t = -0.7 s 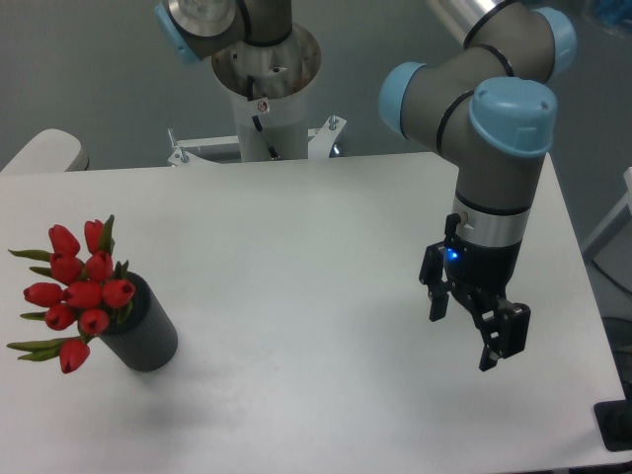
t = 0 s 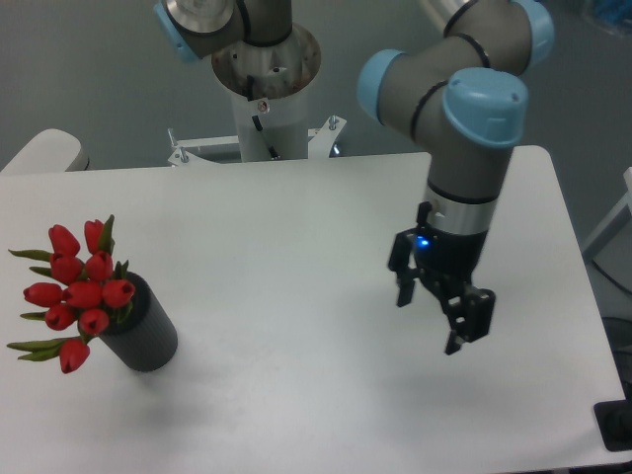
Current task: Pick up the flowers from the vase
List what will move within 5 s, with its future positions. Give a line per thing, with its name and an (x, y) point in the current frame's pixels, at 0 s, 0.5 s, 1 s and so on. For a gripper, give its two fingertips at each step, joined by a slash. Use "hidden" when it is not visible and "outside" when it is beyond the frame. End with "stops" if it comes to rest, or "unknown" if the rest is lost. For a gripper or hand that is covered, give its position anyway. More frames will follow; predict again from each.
red tulip bouquet: (79, 294) (79, 294) (79, 294) (79, 294) (79, 294) (79, 294) (78, 298) (79, 300) (77, 295) (72, 284) (76, 259)
gripper: (452, 347)/(408, 303) (362, 340)/(316, 298) (281, 314)/(237, 269) (192, 309)/(150, 261) (150, 323)/(114, 271) (131, 327)/(99, 275) (113, 320)/(94, 287) (110, 315)/(97, 292) (106, 314)/(93, 291) (92, 301)/(76, 278) (85, 284)/(68, 260)

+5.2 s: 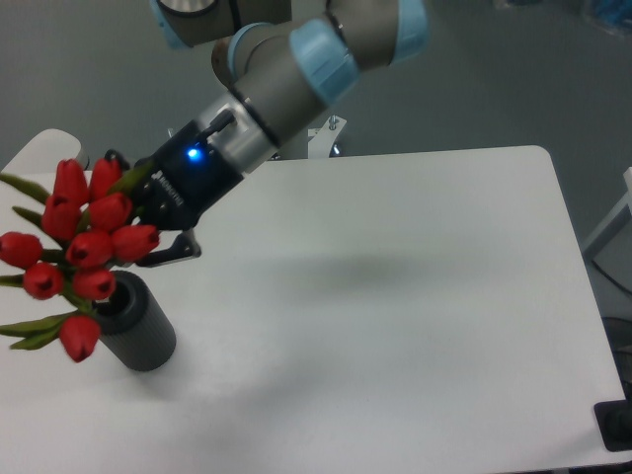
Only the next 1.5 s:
red tulip bouquet: (82, 249) (166, 235) (319, 306) (391, 349)
gripper: (93, 275)/(73, 250) (164, 260)/(141, 234) (314, 332)/(288, 311) (393, 368)/(367, 352)

